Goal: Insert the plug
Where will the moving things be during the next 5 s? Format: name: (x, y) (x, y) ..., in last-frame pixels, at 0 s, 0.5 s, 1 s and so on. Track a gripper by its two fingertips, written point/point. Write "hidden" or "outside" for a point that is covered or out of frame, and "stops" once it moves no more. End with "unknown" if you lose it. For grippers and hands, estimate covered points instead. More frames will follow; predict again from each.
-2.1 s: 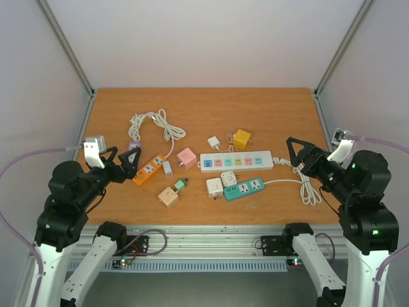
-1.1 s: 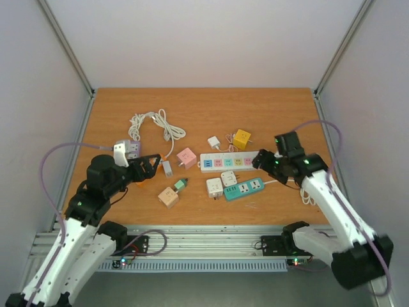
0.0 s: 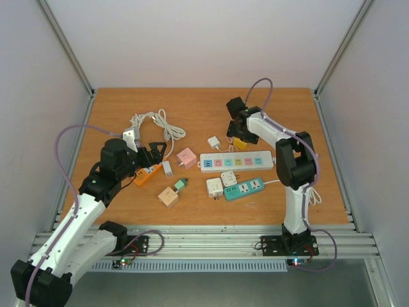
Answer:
yellow cube plug adapter: (241, 141) (240, 141) (230, 138) (205, 132) (191, 126) (188, 126) (189, 129) (189, 144) (186, 156) hidden hidden
robot's left gripper: (146, 148)/(165, 144) (146, 149)/(165, 144) (156, 146)/(173, 143) (172, 139)/(182, 135) (180, 137)/(182, 128) (183, 134)/(182, 123) (183, 134)/(183, 125) (179, 147)/(185, 142) (178, 159)/(186, 156) (166, 157)/(183, 152) (147, 153)/(168, 149)
robot's right gripper: (233, 137)/(253, 137) (238, 138)/(253, 138) (224, 136)/(238, 135) (205, 130)/(213, 129) (192, 124)/(198, 126) (189, 121)/(195, 125) (189, 123)/(197, 128) (195, 151)/(209, 135) (185, 170)/(192, 146) (190, 165)/(197, 148) (238, 154)/(253, 148)

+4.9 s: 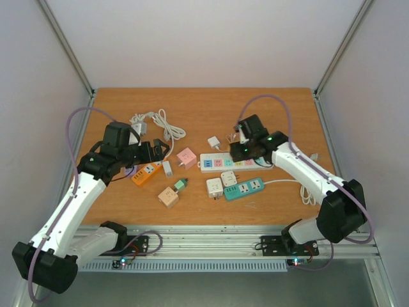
robot's left gripper: (148, 152)/(169, 148) (143, 155)/(165, 152) (140, 153)/(163, 151) (140, 153)/(162, 151) (139, 154)/(162, 151) (139, 153)/(162, 151) (140, 154)/(163, 152) (141, 154)/(163, 152) (140, 154)/(163, 152) (137, 154)/(160, 151) (133, 155)/(157, 151)
robot's right gripper: (231, 156)/(245, 148) (254, 158)/(270, 156) (252, 161)/(268, 158) (252, 158)/(267, 155) (252, 159)/(268, 156) (252, 160)/(267, 156) (251, 161)/(266, 158) (250, 162)/(266, 159) (251, 161)/(268, 156) (225, 151)/(247, 140) (185, 162)/(204, 150)

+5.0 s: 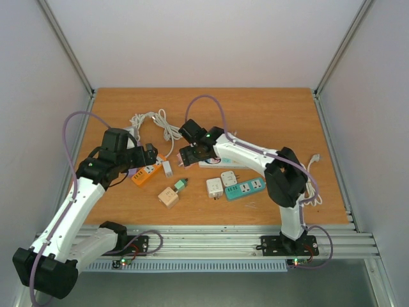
pink cube plug adapter: (187, 158) (187, 159) (187, 160) hidden (193, 155) (188, 161) (188, 162) (189, 160) (193, 155) (198, 154) (204, 153)
robot's left gripper: (133, 155)/(157, 151) (134, 155)/(157, 151) (134, 155)/(157, 151) (141, 155)/(163, 152) (167, 159)/(181, 153) (178, 166)/(187, 157) (180, 166)/(187, 160) (181, 162)/(186, 159) (189, 153)/(189, 154) (184, 152)/(189, 153) (138, 147)/(160, 150)
robot's right gripper: (186, 162)/(204, 150) (179, 165)/(192, 155) (180, 168)/(193, 157) (187, 166)/(198, 155) (190, 167)/(202, 154) (184, 173)/(195, 161) (181, 178)/(196, 161) (198, 167)/(210, 154) (193, 163)/(194, 153) (194, 163)/(197, 156) (217, 162)/(231, 155)

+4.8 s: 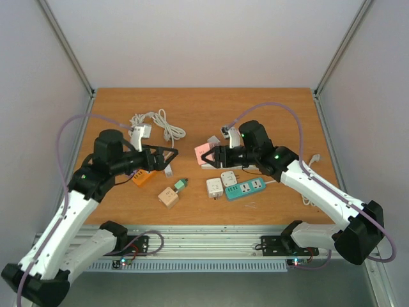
pink cube plug adapter: (204, 153) hidden hidden hidden hidden hidden hidden (242, 160) (242, 160) (242, 161) hidden
robot's left gripper: (161, 149)/(177, 152) (128, 149)/(153, 151) (124, 148)/(149, 151) (124, 148)/(150, 150) (125, 148)/(150, 150) (125, 148)/(151, 150) (125, 148)/(151, 150) (126, 148)/(151, 149) (125, 148)/(151, 149) (128, 149)/(153, 149) (141, 150)/(164, 152)
robot's right gripper: (202, 161)/(213, 154) (231, 165)/(246, 159) (230, 168)/(245, 161) (232, 163)/(247, 157) (233, 161)/(248, 156) (232, 159)/(247, 154) (233, 159)/(248, 155) (234, 164)/(249, 159) (234, 167)/(249, 162) (234, 166)/(250, 160) (231, 156)/(251, 150)

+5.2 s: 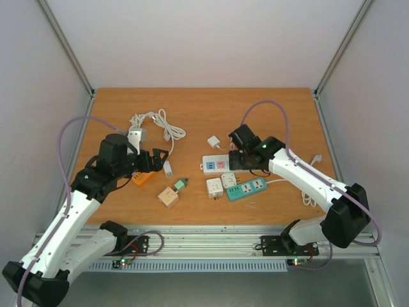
white cube plug adapter: (215, 188) (215, 188) (215, 189) (208, 180) (199, 168) (194, 159) (197, 157) (189, 159) (185, 160) (186, 161) (192, 152)
robot's left gripper: (146, 152)/(168, 153) (148, 156)/(169, 155) (143, 160)/(164, 158) (142, 163)/(164, 160) (151, 160)/(170, 158) (163, 161)/(177, 158) (165, 165)/(180, 162) (173, 167)/(190, 164) (180, 162)/(191, 160) (177, 165)/(188, 163) (185, 155)/(193, 151)
robot's right gripper: (231, 165)/(249, 159) (223, 182)/(238, 175) (205, 190)/(222, 180) (205, 190)/(219, 182) (198, 170)/(211, 163) (190, 159)/(202, 156) (194, 154)/(210, 156) (184, 153)/(198, 159) (181, 155)/(194, 162) (188, 147)/(206, 155) (208, 158)/(222, 152)

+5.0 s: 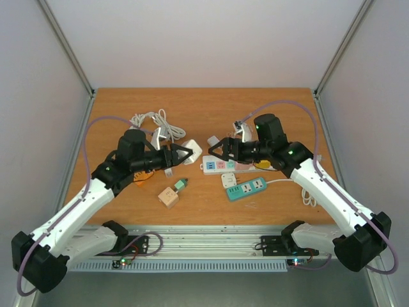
white cube plug adapter: (191, 152) (204, 153) (205, 153) (200, 150) (209, 155) hidden hidden hidden hidden hidden (222, 161)
robot's left gripper: (183, 155)/(191, 152) (198, 156)/(202, 155) (199, 155)/(201, 154) (193, 155)/(201, 154) (154, 146)/(175, 150) (136, 152)/(160, 155) (134, 150)/(159, 152) (139, 146)/(163, 148) stops
robot's right gripper: (209, 157)/(224, 151) (205, 157)/(211, 152) (205, 155)/(203, 153) (201, 152)/(200, 152) (206, 157)/(217, 156) (209, 163)/(225, 157) (213, 165)/(228, 158) stops

